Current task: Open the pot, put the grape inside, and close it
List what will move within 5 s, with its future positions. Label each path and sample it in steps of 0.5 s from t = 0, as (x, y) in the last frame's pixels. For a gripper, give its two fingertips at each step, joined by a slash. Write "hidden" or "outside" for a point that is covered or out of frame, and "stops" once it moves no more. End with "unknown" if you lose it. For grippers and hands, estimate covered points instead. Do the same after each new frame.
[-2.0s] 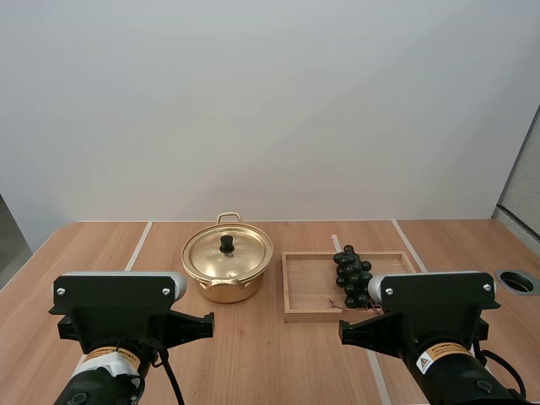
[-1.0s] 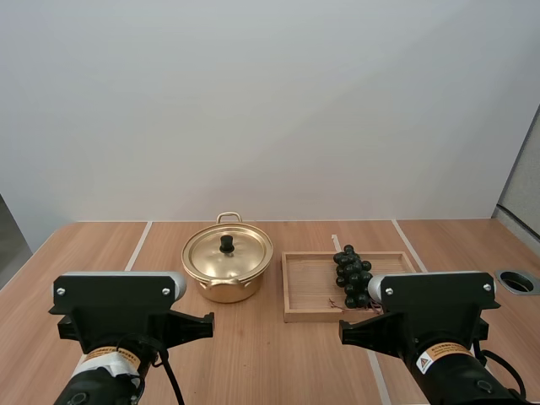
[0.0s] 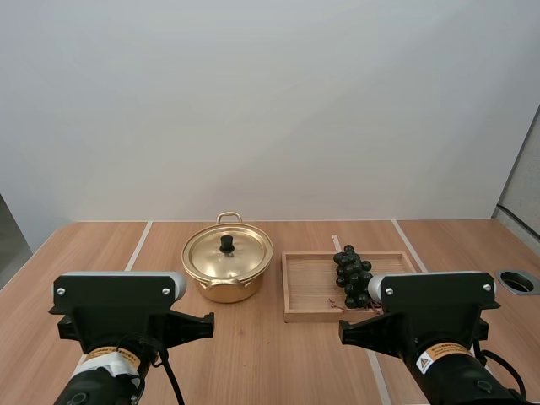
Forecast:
robot's left gripper: (160, 290)/(160, 290) (160, 290)/(160, 290) (160, 290)/(160, 290) (144, 221)/(144, 221) (102, 118)/(102, 118) (128, 83)/(128, 83) (229, 154)/(229, 154) (228, 169)/(228, 169) (203, 142)/(203, 142) (189, 151)/(222, 173) (200, 190)/(229, 208)
robot's right gripper: (389, 300)/(389, 300) (389, 300)/(389, 300) (389, 300)/(389, 300) (396, 255)/(396, 255) (436, 145)/(436, 145) (420, 79)/(420, 79) (383, 139)/(383, 139) (366, 157)/(366, 157) (364, 144)/(364, 144) (343, 157)/(385, 145) (345, 190)/(386, 177)

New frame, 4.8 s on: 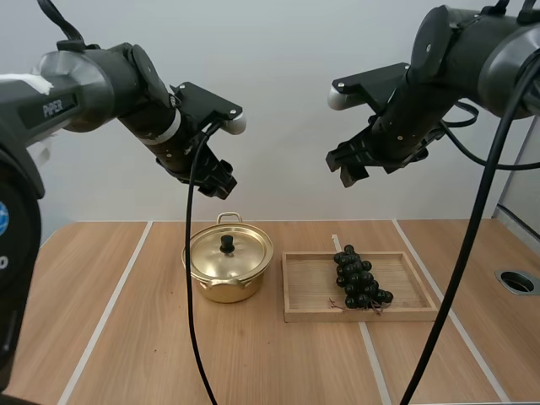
gold pot lid with black knob: (228, 251) (228, 251) (228, 251) (228, 251) (228, 251) (225, 247) (221, 165) (213, 96) (204, 65) (202, 60) (202, 60)
robot's left gripper: (196, 175)/(227, 195) (218, 206)/(245, 224) (214, 225)/(239, 244) (216, 236)/(241, 254) (222, 240)/(236, 249) (224, 237)/(233, 243) (217, 162)/(229, 169) (204, 80)/(219, 90) (190, 46)/(208, 57) stops
robot's right gripper: (345, 179)/(387, 167) (345, 186)/(386, 174) (345, 186)/(385, 173) (345, 184)/(385, 172) (345, 184)/(385, 172) (345, 185)/(385, 173) (346, 243)/(386, 233) (346, 262)/(385, 252) (345, 281)/(381, 271) (343, 299)/(378, 290) (346, 301)/(371, 294)

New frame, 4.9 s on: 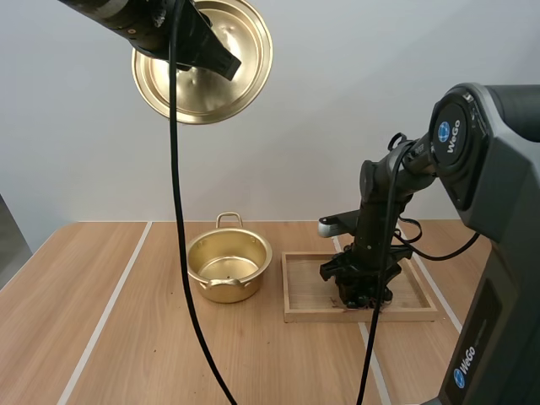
gold pot lid with black knob: (202, 60) (202, 60) (194, 42) (181, 12) (176, 0) (178, 0) (174, 0) (168, 0) stops
bunch of dark grapes: (359, 280) (358, 279) (347, 249) (330, 201) (296, 193) (251, 211) (232, 229) (231, 247) (229, 256) (228, 259) (228, 263)
robot's left gripper: (190, 44)/(207, 55) (190, 44)/(207, 55) (189, 37)/(207, 48) outside outside outside outside outside stops
robot's right gripper: (344, 302)/(375, 294) (344, 300)/(367, 295) (345, 271)/(368, 266) (328, 216)/(350, 210) (262, 219)/(282, 210) (237, 249)/(254, 239) (224, 250)/(240, 241) (225, 263)/(241, 254) (223, 270)/(239, 261) (225, 285)/(240, 276) (225, 286)/(240, 278)

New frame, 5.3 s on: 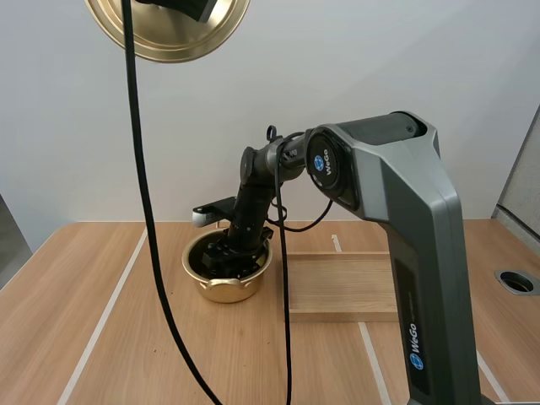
gold pot lid with black knob: (168, 0) (167, 0) (167, 0) (167, 0) (179, 9) (203, 51) (218, 117) (222, 177) (224, 210) (226, 230) (227, 238)
robot's left gripper: outside outside outside outside outside (190, 39)/(209, 49) (211, 116)/(226, 123) (218, 178)/(231, 184) (219, 206)/(231, 212) (223, 223)/(234, 228) (223, 229)/(235, 234)
robot's right gripper: (222, 287)/(242, 276) (215, 285)/(241, 272) (210, 259)/(238, 245) (211, 233)/(239, 218) (296, 163)/(329, 153) (364, 142)/(386, 139) (369, 130)/(370, 130) (369, 132)/(369, 132) stops

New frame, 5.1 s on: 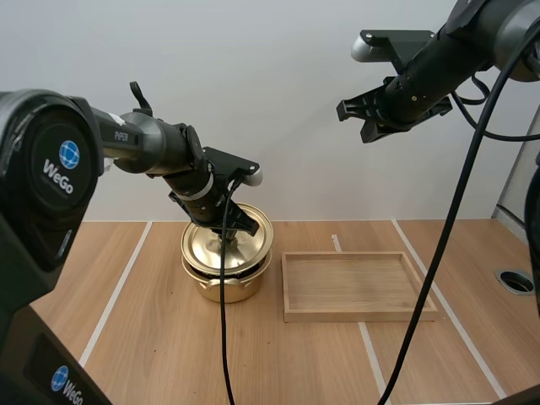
gold pot lid with black knob: (227, 239) (227, 248) stops
robot's left gripper: (223, 230)/(235, 235) (223, 240)/(235, 244) (223, 242)/(234, 247) (223, 243)/(234, 248) (213, 238)/(242, 251) (214, 221)/(244, 234) (198, 119)/(232, 139) (202, 92)/(203, 92) (190, 65)/(190, 66) (140, 107)/(140, 107) (106, 159)/(106, 159)
robot's right gripper: (368, 135)/(368, 135) (367, 138)/(367, 138) (367, 138)/(367, 138) (366, 138)/(366, 138) (364, 139)/(364, 139) (364, 140)/(364, 140) (362, 140)/(363, 140) (361, 140)/(362, 140) (360, 129)/(360, 129) (355, 155)/(355, 155) (373, 184)/(373, 184)

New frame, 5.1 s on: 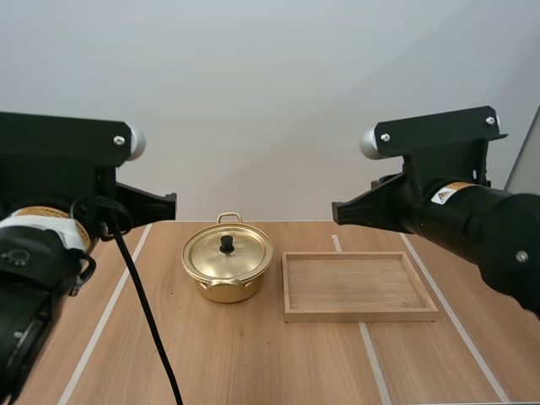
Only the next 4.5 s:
robot's left gripper: (106, 176)/(106, 176) (140, 242)/(140, 242) (162, 287)/(162, 287) (158, 289)/(159, 289) (147, 271)/(147, 271) (147, 271)/(147, 271) (149, 269)/(149, 269) (169, 235)/(169, 235) (167, 266)/(167, 266) (159, 290)/(159, 290)
robot's right gripper: (377, 190)/(378, 190) (381, 245)/(381, 245) (379, 275)/(379, 275) (378, 292)/(378, 291) (378, 289)/(378, 289) (383, 294)/(383, 294) (381, 300)/(381, 300) stops

